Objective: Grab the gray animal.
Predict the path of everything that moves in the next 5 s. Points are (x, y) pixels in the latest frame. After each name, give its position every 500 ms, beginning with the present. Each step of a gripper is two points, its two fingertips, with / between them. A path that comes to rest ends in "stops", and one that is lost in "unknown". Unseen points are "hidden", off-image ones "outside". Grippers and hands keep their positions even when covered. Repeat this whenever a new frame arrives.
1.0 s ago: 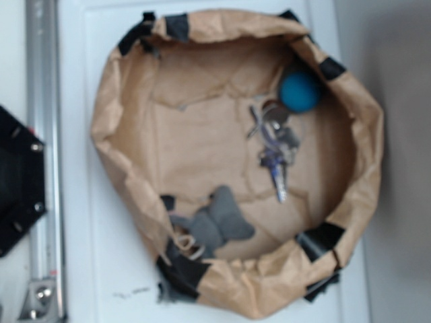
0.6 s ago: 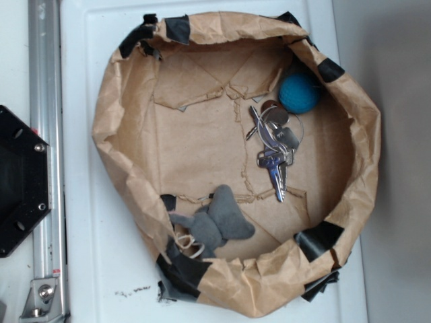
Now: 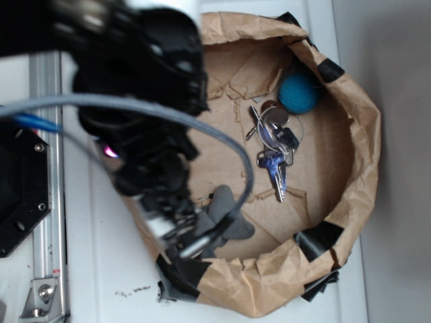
gray plush elephant: (215, 224) (215, 224) (215, 224) (213, 238) (210, 252) hidden hidden (215, 137) (217, 135) (217, 140) (223, 143)
black robot gripper: (110, 152)/(150, 213) (162, 159)/(198, 200) (201, 180)/(234, 214) (205, 216)/(235, 252) (198, 237)/(217, 260) (206, 181)/(214, 207) (205, 133)/(209, 161) (187, 123)/(191, 154) (174, 121)/(178, 151) (202, 129)/(206, 158) (214, 129)/(217, 159)

